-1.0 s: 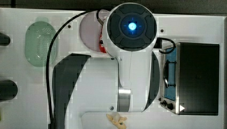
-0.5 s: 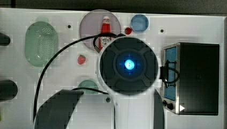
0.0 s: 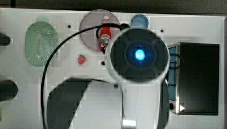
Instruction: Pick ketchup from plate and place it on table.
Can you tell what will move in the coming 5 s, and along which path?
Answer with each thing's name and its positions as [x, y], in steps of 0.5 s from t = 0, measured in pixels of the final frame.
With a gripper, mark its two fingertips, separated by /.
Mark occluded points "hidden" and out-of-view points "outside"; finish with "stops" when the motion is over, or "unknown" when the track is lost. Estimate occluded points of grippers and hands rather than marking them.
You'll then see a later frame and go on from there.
red ketchup bottle: [105, 35] [105, 35] [105, 35] hidden hidden [105, 34] [103, 32] [104, 30] [105, 23] [109, 18] [121, 47]
gripper: [131, 73]/[112, 56] [127, 64]/[109, 54] [120, 55]/[103, 47] [115, 47]/[99, 43] [115, 44]/[100, 42] [114, 44]/[99, 43] [112, 44]/[99, 43] [112, 42]/[102, 41] [113, 44]/[102, 42] [122, 38]/[106, 35] [129, 70]/[115, 65]

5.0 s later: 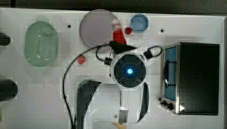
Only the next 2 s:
red ketchup bottle: [121, 45] [118, 66] [118, 66] hidden hidden
gripper: [129, 67]/[115, 63] [125, 83]/[114, 78] [126, 82]/[113, 77] [125, 80]/[110, 73] [127, 66]/[109, 51]

